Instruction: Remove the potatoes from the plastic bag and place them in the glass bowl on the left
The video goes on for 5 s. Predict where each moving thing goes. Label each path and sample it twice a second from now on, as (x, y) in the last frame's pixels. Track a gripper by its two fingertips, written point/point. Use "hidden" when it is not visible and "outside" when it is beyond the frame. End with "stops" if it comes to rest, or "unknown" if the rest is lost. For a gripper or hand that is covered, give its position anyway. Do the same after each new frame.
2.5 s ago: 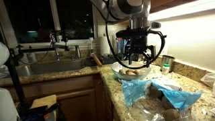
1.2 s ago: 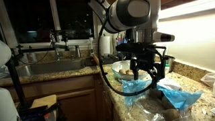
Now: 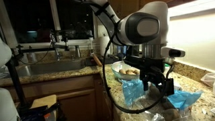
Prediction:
brown potato: (171, 116) (171, 116) (171, 116) (171, 116) (171, 116) (172, 116) (172, 116) (173, 116) (173, 116) (173, 116) (167, 115)
gripper: (163, 102)/(147, 91) (172, 110)/(155, 98) (177, 115)/(159, 101) (174, 115)/(157, 101) outside/(162, 107) outside/(165, 112) outside/(163, 106) (183, 120)/(164, 105) outside/(166, 110) outside/(168, 113) outside/(165, 112)

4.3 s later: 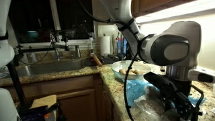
brown potato: (173, 116) (173, 116) (159, 113) (155, 112) (153, 111) (151, 110) (151, 110) (152, 111) (152, 111) stops
clear and blue plastic bag: (162, 101) (162, 101) (157, 101) stops
gripper: outside/(168, 113) outside/(168, 113) (167, 119)/(157, 110) (156, 116)/(147, 107) (159, 117)/(144, 103) (157, 104)/(143, 93) (152, 96)/(139, 86) (152, 99)/(139, 90) (156, 102)/(144, 93) (171, 110)/(154, 98) (177, 106)/(159, 95)

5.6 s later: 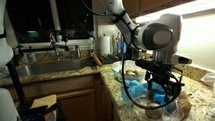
brown potato: (154, 111) (154, 111) (153, 111) (153, 111) (153, 111) (153, 111) (153, 111) (153, 110) (152, 108) (148, 104) (145, 97)
gripper: (166, 101)/(150, 90) (160, 102)/(145, 91) (158, 106)/(143, 94) (159, 116)/(144, 101) (160, 119)/(145, 103) (157, 116)/(144, 101) (159, 120)/(145, 104) (158, 115)/(150, 106) (157, 112)/(148, 104) (153, 109)/(145, 101) (150, 102)/(142, 94)

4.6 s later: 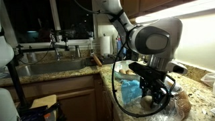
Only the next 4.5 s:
brown potato: (147, 103) (145, 96) (146, 87) (145, 78) (141, 71) (137, 64) (131, 67) (131, 70) stops
gripper: (152, 107)/(144, 99) (150, 100)/(142, 93) (152, 91)/(144, 85) (151, 81)/(142, 77) (147, 73)/(139, 70) (142, 65)/(134, 64) (136, 69)/(129, 67) (134, 67)/(125, 65) (136, 67)/(124, 64) (137, 66)/(125, 63)

